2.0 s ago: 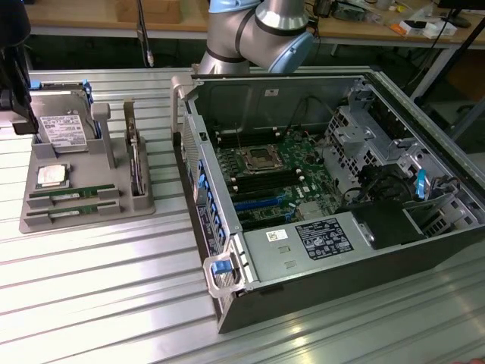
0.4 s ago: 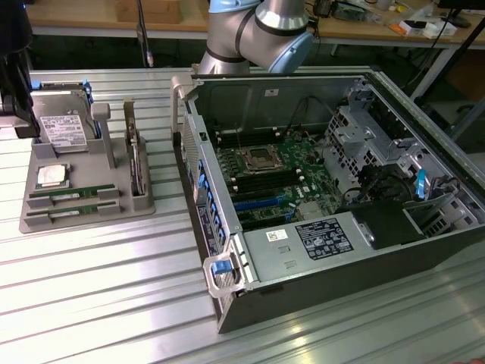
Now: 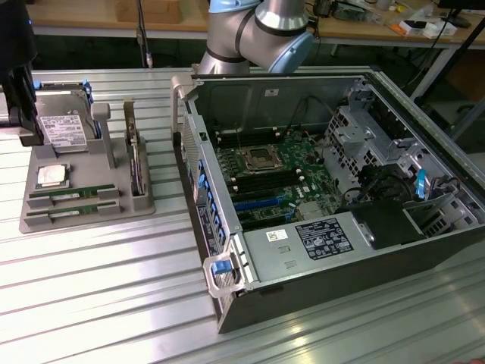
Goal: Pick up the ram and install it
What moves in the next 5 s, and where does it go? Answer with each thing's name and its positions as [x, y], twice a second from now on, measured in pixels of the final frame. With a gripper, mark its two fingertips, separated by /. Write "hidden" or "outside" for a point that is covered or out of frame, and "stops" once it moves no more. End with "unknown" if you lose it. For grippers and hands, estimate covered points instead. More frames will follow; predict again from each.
gripper: [33, 138]/[33, 138] [37, 147]/[37, 147] [40, 153]/[40, 153] [45, 162]/[45, 162] [47, 168]/[47, 169] [51, 176]/[51, 177] [55, 184]/[55, 184] [55, 186]/[55, 186] stops

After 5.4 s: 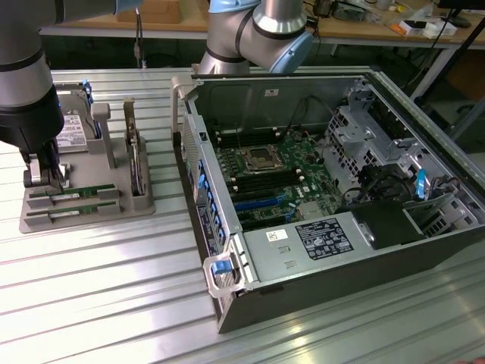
gripper: [55, 181]/[56, 192] [56, 181]/[56, 192] [57, 185]/[57, 195] [59, 189]/[60, 200] [62, 194]/[62, 205] [64, 198]/[64, 208] [65, 201]/[65, 211] stops

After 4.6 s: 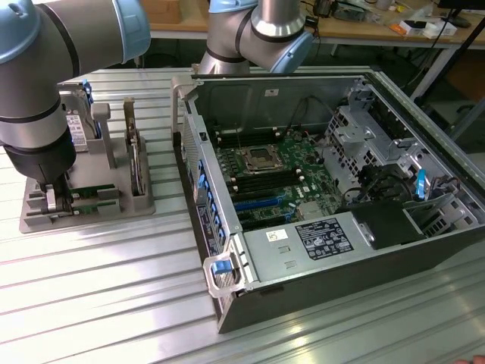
green RAM stick: [73, 212] [73, 211] [73, 209] [72, 207] [72, 205] [72, 203] [67, 197] [61, 190] [57, 180] [52, 171] [49, 163]
gripper: [66, 203]/[66, 213] [66, 203]/[66, 213] [66, 207]/[66, 209] [66, 207]/[66, 209] [66, 207]/[66, 208] [63, 201]/[63, 202] [59, 194]/[59, 196] [55, 187]/[55, 188] [50, 176]/[50, 178] [45, 166]/[45, 168] [41, 160]/[41, 161]

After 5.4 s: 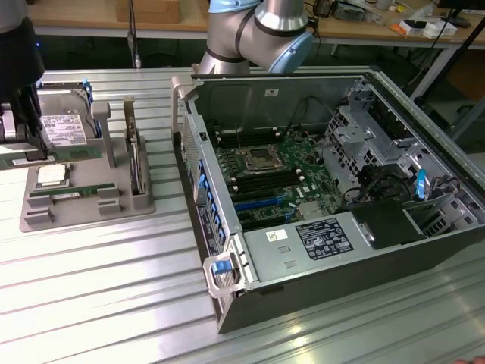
green RAM stick: [46, 157] [47, 154] [47, 151] [48, 148] [47, 142] [46, 137] [59, 132] [67, 131] [68, 131] [73, 131] [84, 130]
gripper: [38, 153]/[38, 154] [33, 145]/[33, 146] [32, 143]/[32, 145] [37, 142]/[37, 144] [41, 142]/[41, 144] [35, 130]/[35, 132] [49, 129]/[49, 130] [61, 127]/[61, 129] [61, 127]/[61, 129] [68, 128]/[68, 129] [73, 127]/[73, 129]

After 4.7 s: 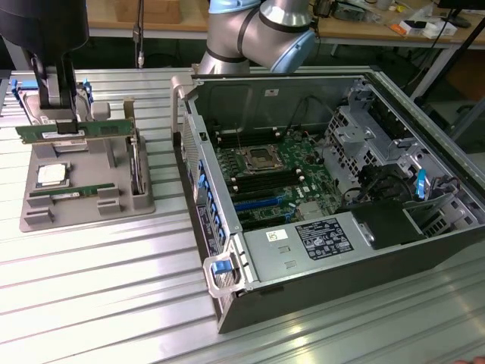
green RAM stick: [75, 131] [91, 130] [107, 129] [124, 128] [142, 126] [161, 125] [180, 124] [200, 122] [224, 121] [250, 119] [262, 118]
gripper: [68, 128]/[68, 129] [83, 126]/[83, 128] [99, 125]/[99, 127] [118, 124]/[118, 125] [130, 123]/[131, 125] [151, 122]/[151, 123] [170, 120]/[171, 122] [195, 118]/[196, 120] [221, 117]/[222, 118] [246, 115]/[247, 116] [266, 113]/[266, 115]

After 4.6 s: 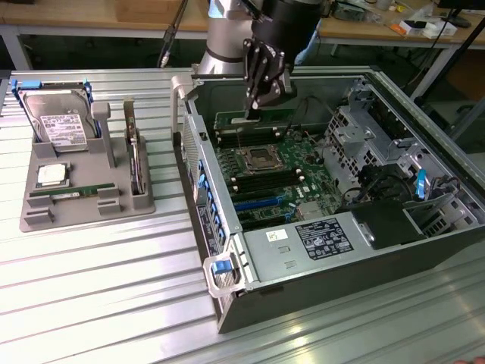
green RAM stick: [255, 119] [264, 118] [273, 118] [282, 117] [291, 116] [293, 117] [292, 120] [289, 126] [287, 134] [284, 142] [281, 149]
gripper: [250, 115]/[251, 116] [270, 113]/[271, 114] [283, 112]/[284, 113] [289, 112]/[289, 113] [289, 112]/[289, 113] [289, 112]/[289, 113] [287, 116]/[288, 117] [285, 122]/[286, 123] [283, 130]/[283, 131] [280, 137]/[281, 139] [278, 144]/[278, 145]

